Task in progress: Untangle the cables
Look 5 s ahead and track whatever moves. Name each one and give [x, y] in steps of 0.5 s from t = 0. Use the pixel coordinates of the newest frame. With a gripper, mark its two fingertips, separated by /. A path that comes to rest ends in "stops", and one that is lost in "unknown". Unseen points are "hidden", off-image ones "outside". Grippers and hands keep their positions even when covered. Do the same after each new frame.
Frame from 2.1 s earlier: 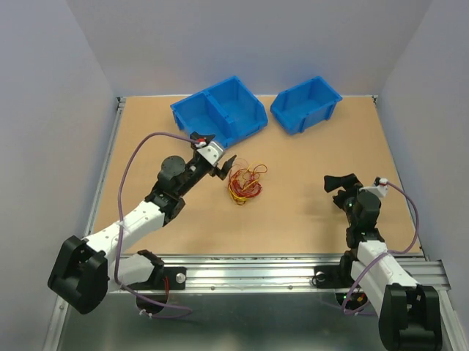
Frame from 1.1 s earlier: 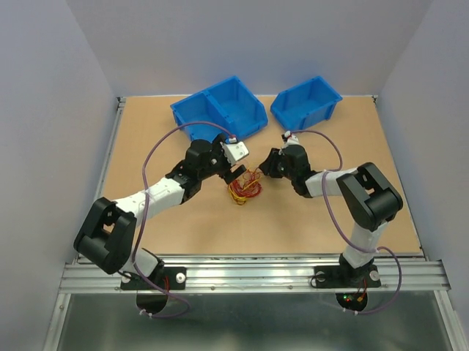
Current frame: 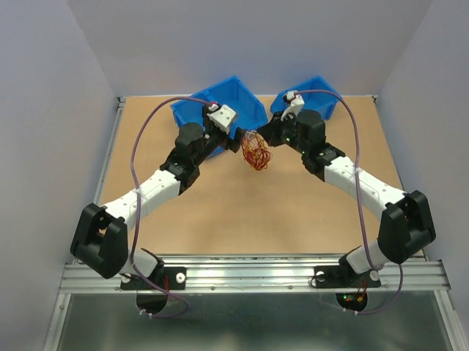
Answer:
tangle of red and yellow cables: [256, 151] [265, 159] [257, 169] [240, 158] [237, 156] [239, 161] [239, 163] [245, 159] [259, 149] stops
thick dark red cable: [256, 152] [266, 160] [259, 170] [241, 156] [237, 157] [238, 163] [239, 165] [244, 161] [258, 149] stops
thin red wire: [256, 151] [265, 159] [257, 169] [240, 158] [237, 156] [239, 161] [239, 164] [245, 161] [259, 150] stops
robot's left gripper: [227, 114]/[246, 129] [237, 135]/[251, 153] [251, 148]/[253, 152] [239, 137]/[239, 137] [240, 137]/[240, 137] [241, 142]/[241, 142] [246, 146]/[246, 146] [230, 130]/[244, 148] [248, 143]/[256, 168] [257, 155]/[260, 163] [251, 154]/[251, 154]
robot's right gripper: [257, 129]/[257, 129] [263, 138]/[263, 138] [260, 144]/[260, 144] [280, 152]/[290, 151] [259, 168]/[276, 161] [243, 171]/[254, 158] [239, 174]/[245, 165] [246, 159]/[246, 159] [261, 150]/[261, 150] [256, 159]/[256, 159] [261, 161]/[275, 153]

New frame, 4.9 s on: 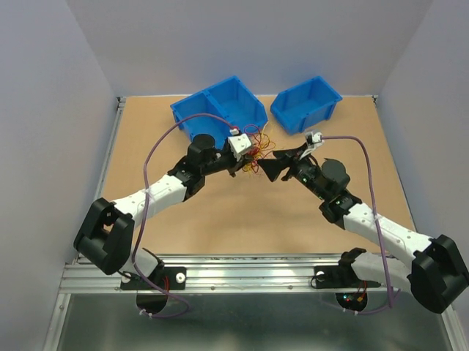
tangle of red and yellow cables: [256, 149] [263, 150] [266, 156] [264, 156] [237, 151] [244, 142] [254, 146] [274, 155] [280, 168] [279, 180] [278, 166]
thick dark red cable: [256, 147] [264, 148] [266, 154] [263, 154] [237, 146] [245, 138] [253, 145] [274, 155] [282, 170] [282, 181] [285, 166]
thin red wire: [256, 151] [265, 156] [268, 163] [265, 165] [245, 172] [249, 156] [257, 154] [279, 165] [283, 183] [284, 194] [281, 178]
robot's left gripper: [253, 156]/[253, 156] [258, 145]/[258, 145] [267, 167]/[267, 167] [265, 160]/[265, 160] [236, 145]/[236, 145] [246, 139]/[246, 139] [252, 148]/[253, 151] [248, 145]/[249, 146] [253, 145]/[261, 159] [270, 168]/[271, 168] [267, 156]/[267, 156]
robot's right gripper: [258, 158]/[272, 151] [259, 184]/[274, 166] [257, 182]/[271, 167] [253, 173]/[253, 173] [236, 172]/[236, 171] [240, 177]/[249, 162] [258, 160]/[258, 160] [286, 151]/[286, 151] [286, 153]/[286, 153] [279, 157]/[279, 157] [311, 156]/[311, 156]

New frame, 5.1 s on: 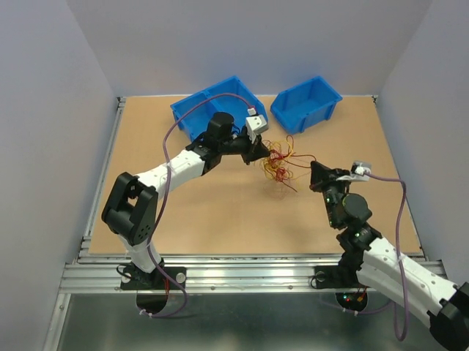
tangle of red and yellow cables: [278, 163] [259, 162] [266, 165] [270, 161] [267, 166] [259, 178] [255, 168] [247, 152] [220, 139] [179, 141] [195, 158]
thick dark red cable: [286, 163] [262, 165] [269, 167] [276, 164] [273, 170] [262, 182] [270, 174] [284, 160] [286, 158] [261, 182] [264, 191]
thin red wire: [280, 175] [257, 176] [264, 180] [275, 171] [273, 176] [260, 187] [274, 179] [297, 164] [320, 155] [321, 160] [320, 164]
robot's left gripper: [268, 153]/[268, 153] [259, 152]/[259, 152] [264, 154]/[264, 154] [260, 153]/[260, 153] [259, 155]/[259, 155] [260, 160]/[260, 160] [258, 156]/[258, 156] [216, 125]/[216, 125] [179, 112]/[179, 112] [153, 110]/[153, 110] [194, 124]/[194, 124]
robot's right gripper: [316, 160]/[316, 160] [292, 167]/[309, 163] [258, 174]/[274, 165] [294, 152]/[305, 154] [275, 160]/[289, 153] [260, 178]/[268, 166] [264, 163]/[265, 163] [315, 151]/[316, 151] [343, 155]/[356, 172] [350, 160]/[361, 178] [296, 160]/[315, 162]

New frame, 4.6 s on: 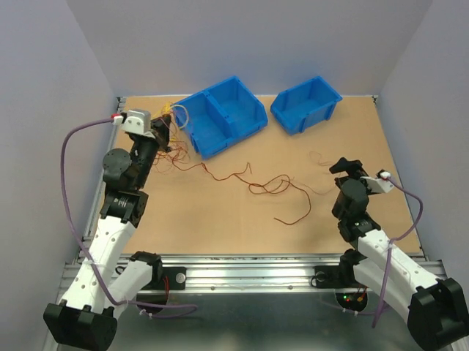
tangle of red and yellow cables: [171, 142] [201, 162] [231, 180] [245, 189] stops
thick dark red cable: [256, 186] [266, 192] [273, 198] stops
thin red wire: [321, 161] [320, 165] [320, 167] [319, 167] [313, 159] [304, 141] [291, 104] [290, 108] [297, 111] stops
robot's left gripper: [168, 115]/[168, 115] [197, 125]/[197, 125] [236, 157]/[236, 157] [238, 157]/[238, 157] [238, 157]/[238, 157] [238, 157]/[238, 157] [238, 157]/[238, 157] [237, 156]/[237, 157] [237, 157]/[237, 157] [236, 155]/[236, 155] [233, 152]/[233, 152]
robot's right gripper: [345, 158]/[358, 174] [291, 158]/[311, 159] [311, 162]/[332, 172] [309, 159]/[329, 168] [316, 163]/[316, 163] [299, 126]/[299, 126] [282, 77]/[282, 77] [289, 86]/[289, 86] [302, 91]/[306, 96] [296, 94]/[309, 101] [269, 163]/[290, 160]

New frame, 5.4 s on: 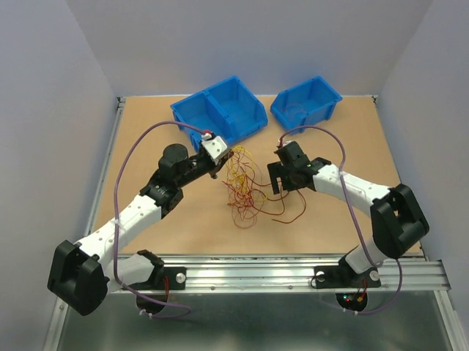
tangle of red and yellow cables: [243, 185] [243, 185] [242, 184] [240, 179] [237, 175] [237, 184] [237, 192] stops
thick dark red cable: [275, 200] [275, 200] [274, 195] [289, 178] [294, 151] [271, 117] [254, 112] [249, 125] [249, 135] stops
robot's left gripper: [233, 152]/[233, 152] [233, 151]/[233, 152] [232, 151]/[232, 151] [230, 149]/[230, 149] [223, 144]/[224, 144] [228, 154]/[230, 156] [231, 175]/[232, 178] [230, 169]/[231, 171] stops
robot's right gripper: [278, 188]/[298, 183] [281, 198]/[300, 192] [288, 189]/[288, 189] [308, 154]/[308, 154] [307, 121]/[307, 121] [283, 72]/[283, 72] [253, 54]/[253, 54] [245, 78]/[245, 78] [242, 94]/[243, 94] [237, 96]/[237, 96] [234, 98]/[234, 98]

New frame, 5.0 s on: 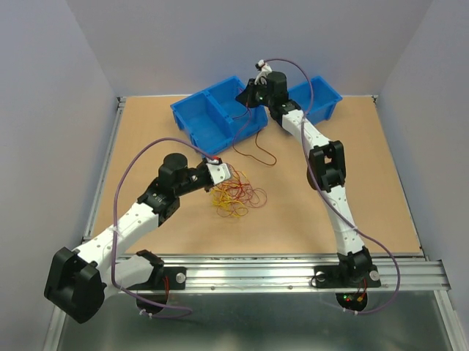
thick dark red cable: [251, 135] [252, 139] [252, 140] [252, 140] [252, 140] [252, 141] [246, 136] [246, 111] [245, 97] [241, 97] [241, 97]
robot's right gripper: [235, 99]/[235, 99] [235, 107]/[243, 106] [237, 100]/[254, 96] [262, 148]/[278, 141] [259, 162]/[271, 152] [262, 161]/[263, 160] [255, 158]/[255, 158] [249, 121]/[249, 121] [242, 89]/[242, 89] [232, 86]/[232, 86] [229, 88]/[229, 88]

